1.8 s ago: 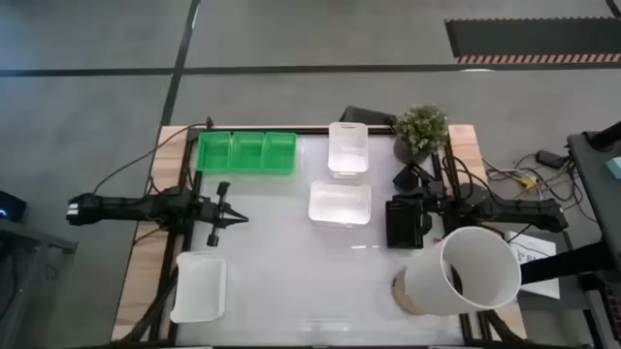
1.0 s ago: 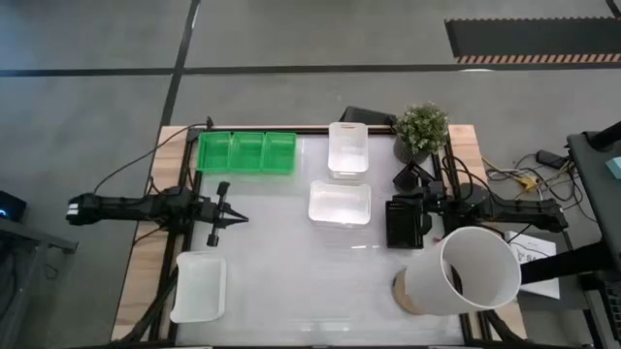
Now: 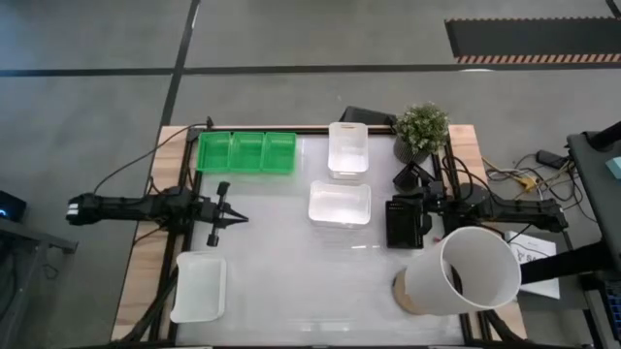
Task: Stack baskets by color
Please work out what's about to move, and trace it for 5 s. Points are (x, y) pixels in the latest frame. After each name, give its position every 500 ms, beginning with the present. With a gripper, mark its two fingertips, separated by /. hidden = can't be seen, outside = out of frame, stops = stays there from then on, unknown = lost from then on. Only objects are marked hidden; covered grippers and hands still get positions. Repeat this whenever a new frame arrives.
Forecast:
robot's left gripper: (249, 222)/(249, 222) (249, 222)/(249, 222) (249, 222)/(249, 222) (249, 220)/(249, 220) (226, 202)/(226, 202) (228, 181)/(228, 181) (253, 183)/(253, 183) (264, 183)/(264, 183) (256, 177)/(256, 177) stops
robot's right gripper: (389, 203)/(389, 202) (389, 203)/(389, 202) (389, 203)/(389, 202) (389, 203)/(389, 202) (393, 197)/(392, 197) (388, 171)/(388, 170) (375, 169)/(375, 168) (364, 175)/(364, 174) (356, 172)/(356, 171) (346, 169)/(346, 168) (332, 168)/(332, 167)

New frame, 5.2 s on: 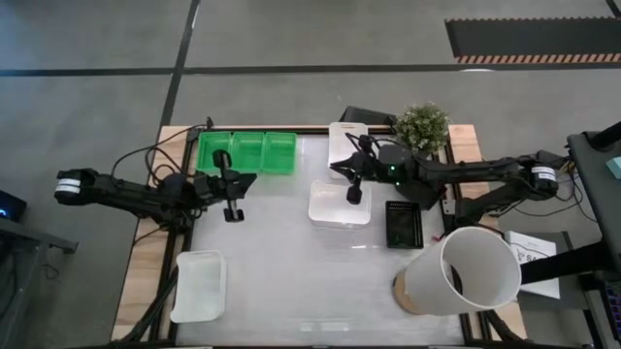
robot's left gripper: (255, 175)/(255, 175) (252, 169)/(252, 169) (249, 165)/(249, 165) stops
robot's right gripper: (330, 166)/(330, 165) (332, 170)/(332, 169) (333, 170)/(333, 169) (325, 173)/(325, 172) (315, 181)/(316, 176) (319, 194)/(319, 181) (317, 191)/(318, 179) (317, 189)/(317, 178) (312, 190)/(312, 179) (313, 186)/(313, 182) (312, 183)/(312, 183)

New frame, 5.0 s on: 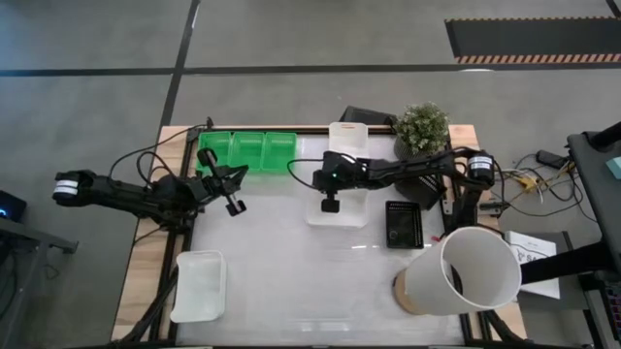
white plastic basket: (338, 205) (337, 209) (337, 214) (337, 217) (338, 215) (338, 215) (338, 215) (338, 224) (338, 232) (327, 225) (318, 213)
robot's right gripper: (312, 183)/(312, 183) (309, 170)/(309, 170) (309, 195)/(309, 195) (314, 193)/(314, 193) (315, 192)/(315, 187) (323, 193)/(328, 187) (359, 215)/(369, 208) (359, 222)/(370, 216) (360, 222)/(366, 219) (351, 212)/(351, 212) (337, 187)/(337, 187)

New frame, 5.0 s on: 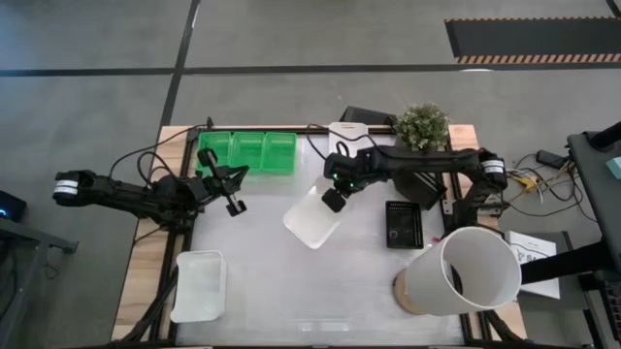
white plastic basket: (318, 213) (333, 169) (342, 158) (350, 147) (352, 145) stops
robot's right gripper: (337, 187)/(337, 187) (348, 141)/(348, 141) (358, 118)/(358, 117) (364, 121)/(364, 121) (366, 118)/(366, 118) (365, 118)/(365, 118) stops

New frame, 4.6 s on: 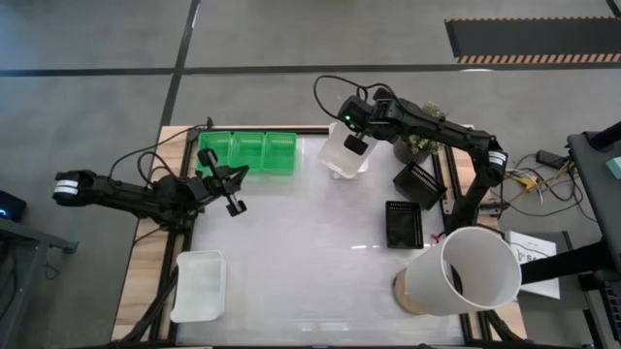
white plastic basket: (349, 145) (352, 142) (354, 138) (357, 134) (359, 135) (360, 137) (360, 136) (356, 132) (350, 122) (344, 119) (341, 122)
robot's right gripper: (363, 120)/(363, 120) (362, 122)/(364, 118) (356, 129)/(359, 124) (340, 144)/(345, 137) (331, 163)/(334, 156) (328, 164)/(331, 157) (330, 161)/(332, 157) (331, 157)/(331, 157) (331, 146)/(331, 146) stops

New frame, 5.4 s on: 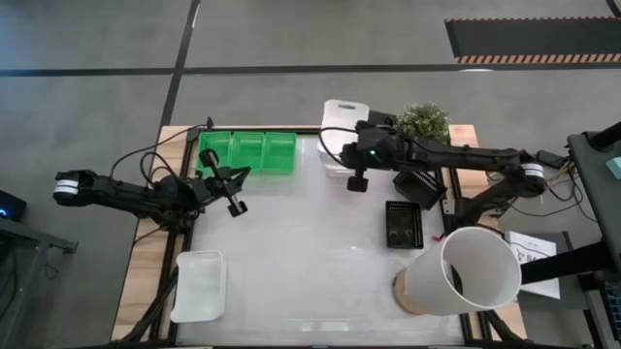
white plastic basket: (343, 133) (351, 127) (352, 124) (351, 129) (349, 133) (348, 136) (347, 139) (345, 143) stops
robot's left gripper: (249, 167)/(249, 167) (249, 167)/(249, 167) (249, 167)/(249, 167) (250, 168)/(250, 168) (250, 168)/(250, 168) (250, 167)/(250, 167) (249, 167)/(249, 167) (250, 167)/(250, 167) (250, 167)/(250, 167) (250, 167)/(250, 167) (261, 173)/(261, 173)
robot's right gripper: (339, 155)/(339, 155) (347, 153)/(347, 153) (348, 152)/(348, 152) (348, 160)/(348, 160) (346, 157)/(346, 157) (347, 161)/(347, 160) (346, 163)/(346, 163) (342, 169)/(342, 169) (344, 166)/(345, 160) (347, 170)/(348, 166) (335, 187)/(335, 186)

